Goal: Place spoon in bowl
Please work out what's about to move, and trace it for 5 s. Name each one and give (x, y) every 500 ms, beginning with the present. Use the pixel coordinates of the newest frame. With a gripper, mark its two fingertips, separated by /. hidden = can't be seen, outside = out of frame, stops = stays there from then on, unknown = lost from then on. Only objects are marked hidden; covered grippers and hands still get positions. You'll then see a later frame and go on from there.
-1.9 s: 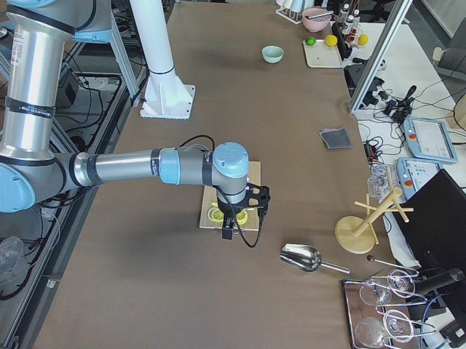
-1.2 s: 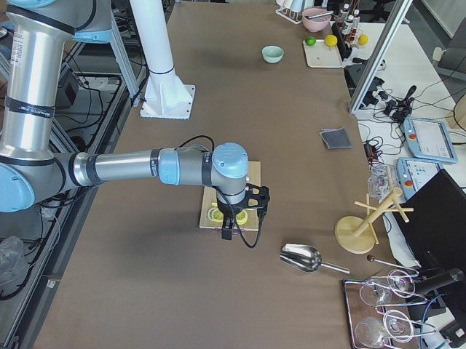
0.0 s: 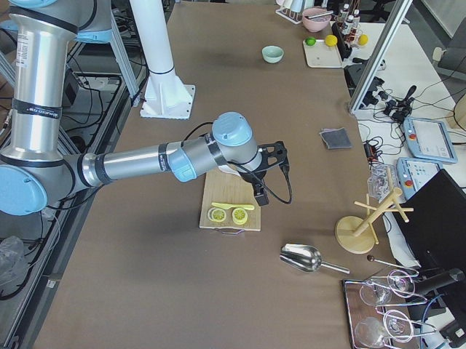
pale green bowl: (272, 54) (272, 54) (272, 54) (272, 54) (273, 54) (276, 57) (276, 65) (267, 86) (262, 93) (259, 95) (257, 97)
robot's left gripper: outside outside (273, 15)/(269, 19) (276, 38)/(273, 42) (274, 47)/(272, 51) (275, 52)/(275, 52) (278, 63)/(278, 63) (267, 82)/(267, 82) (262, 87)/(262, 88) (258, 89)/(258, 90) (266, 72)/(265, 78)
robot's right gripper: (261, 178)/(266, 202) (262, 169)/(264, 192) (262, 162)/(261, 181) (261, 159)/(260, 178) stops

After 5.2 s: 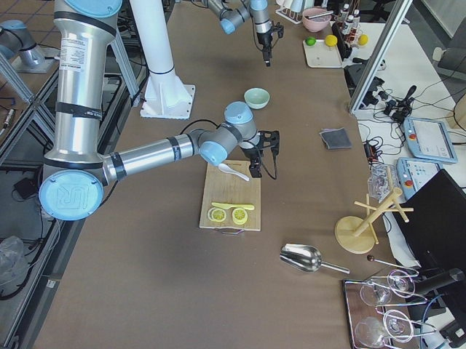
white spoon: (232, 172) (232, 172) (232, 172) (232, 172) (232, 171) (232, 171) (233, 165) (237, 148) (244, 125) (250, 102) (255, 93)
robot's left gripper: (270, 61)/(268, 69) (279, 29)/(274, 36) (281, 17)/(275, 25) stops
robot's right gripper: (261, 158)/(259, 176) (256, 161)/(251, 178) (248, 162)/(241, 178) (244, 165)/(238, 179) (242, 169)/(236, 180) (239, 174)/(238, 177) (239, 170)/(238, 172) (246, 148)/(244, 151) (246, 117)/(245, 119) (254, 96)/(252, 98) (261, 93)/(258, 95)

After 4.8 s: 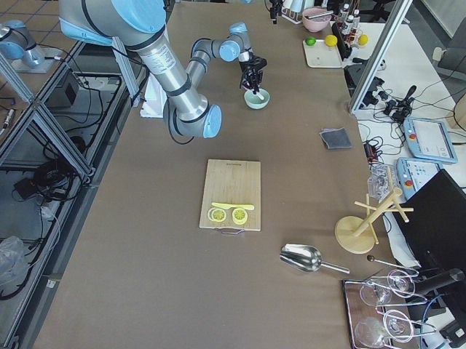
white spoon: (253, 91) (256, 96) (259, 101) hidden hidden (260, 102) stops
robot's left gripper: (279, 18)/(275, 25) (278, 18)/(274, 25) (277, 18)/(272, 25) (274, 16)/(269, 22) outside/(263, 4) outside outside outside stops
robot's right gripper: (258, 93)/(256, 95) (264, 89)/(257, 95) (258, 96)/(252, 107) (262, 120)/(260, 131) (265, 149)/(270, 166) (253, 190)/(260, 212) (231, 212)/(235, 237) (221, 220)/(222, 247) (221, 223)/(224, 249) stops

